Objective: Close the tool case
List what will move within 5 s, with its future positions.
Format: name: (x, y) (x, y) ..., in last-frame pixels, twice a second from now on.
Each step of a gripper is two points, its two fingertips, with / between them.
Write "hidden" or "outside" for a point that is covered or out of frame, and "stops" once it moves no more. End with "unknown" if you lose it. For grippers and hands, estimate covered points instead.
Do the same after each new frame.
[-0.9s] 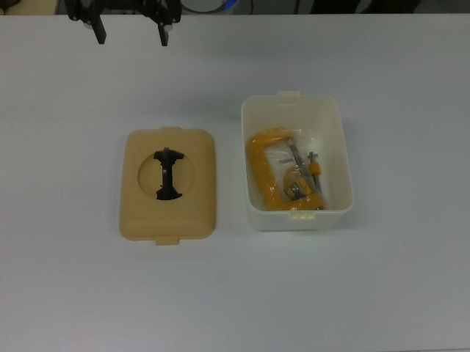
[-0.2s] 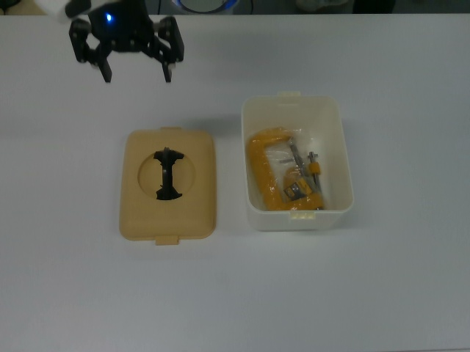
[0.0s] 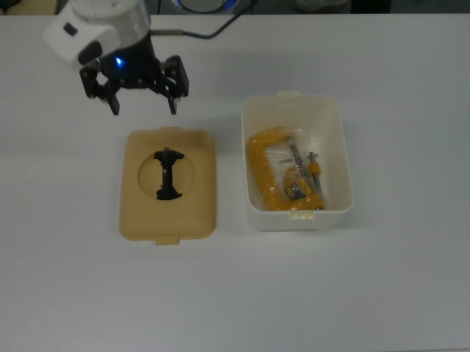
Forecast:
tan case lid with black handle: (168, 185) (168, 185) (168, 185) (168, 185) (168, 185) (160, 187) (151, 146) (200, 131) (250, 128) (280, 130) (286, 145)
gripper: (119, 111)/(172, 111) (129, 145)/(179, 147) (135, 156)/(180, 158) (144, 164)/(183, 165) (158, 166)/(173, 167) (160, 166)/(165, 167) (144, 120)/(150, 121) (189, 100)/(195, 101) (249, 97)/(255, 98) (283, 105)/(289, 105) (289, 122)/(295, 123)

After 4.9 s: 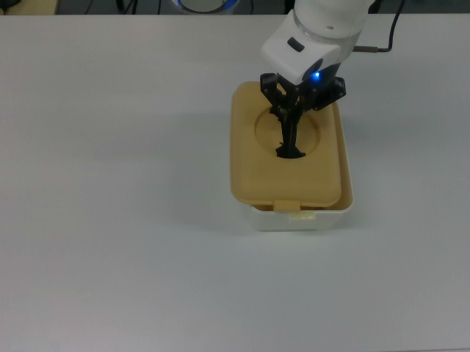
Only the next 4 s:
tan case lid with black handle: (285, 144) (295, 149) stops
gripper: (288, 121)/(294, 121) (291, 126)/(309, 127) (281, 120)/(328, 124) (239, 77)/(292, 85) (144, 26)/(204, 33) (130, 12)/(190, 19) (118, 6)/(178, 13) (104, 2)/(165, 9) outside/(162, 2)

